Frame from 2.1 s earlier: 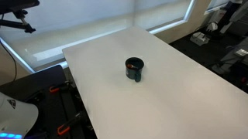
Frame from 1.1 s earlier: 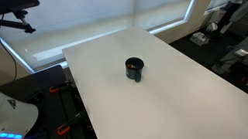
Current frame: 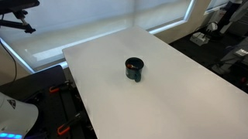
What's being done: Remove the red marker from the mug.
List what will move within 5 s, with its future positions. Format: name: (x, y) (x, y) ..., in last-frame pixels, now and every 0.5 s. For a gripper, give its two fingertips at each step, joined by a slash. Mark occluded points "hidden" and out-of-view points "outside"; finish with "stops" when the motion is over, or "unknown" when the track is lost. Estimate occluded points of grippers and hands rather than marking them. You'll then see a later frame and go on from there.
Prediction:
gripper: outside outside outside outside (86, 20)/(76, 10) (89, 23)/(79, 13) (92, 32)/(83, 21) (92, 33)/(84, 22) (104, 43)/(96, 31) (104, 44)/(97, 32) (110, 49)/(103, 38)

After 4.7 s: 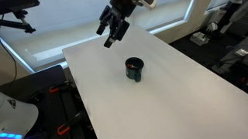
gripper: (106, 47)/(99, 35) (110, 49)/(103, 38) (114, 50)/(106, 38) (122, 53)/(115, 42) (124, 55)/(116, 44) (128, 60)/(121, 49) (129, 60)/(122, 50) (131, 63)/(124, 54) (131, 64)/(124, 55) (132, 67)/(125, 57) (132, 67)/(125, 57)

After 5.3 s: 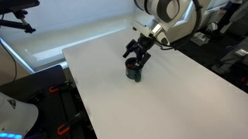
gripper: (132, 68)/(124, 58) (131, 70)/(123, 59) (131, 70)/(123, 60) (134, 72)/(126, 62) (135, 72)/(127, 63) (135, 72)/(127, 63) (132, 72)/(127, 66) (131, 71)/(128, 68) (130, 69)/(129, 67) (130, 69)/(129, 67) (134, 66)/(132, 64)

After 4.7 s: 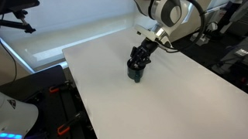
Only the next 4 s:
red marker: (136, 67) (139, 64) (139, 59) (136, 50) (131, 46) (123, 49) (122, 57) (123, 60) (125, 62)
gripper: (131, 69)/(129, 67) (136, 62)/(134, 60) (137, 54)/(135, 52) (135, 44)/(133, 43) (130, 41)/(127, 39) (121, 45)/(119, 43) (120, 53)/(118, 52) (123, 58)/(121, 56) (125, 59)/(121, 56)

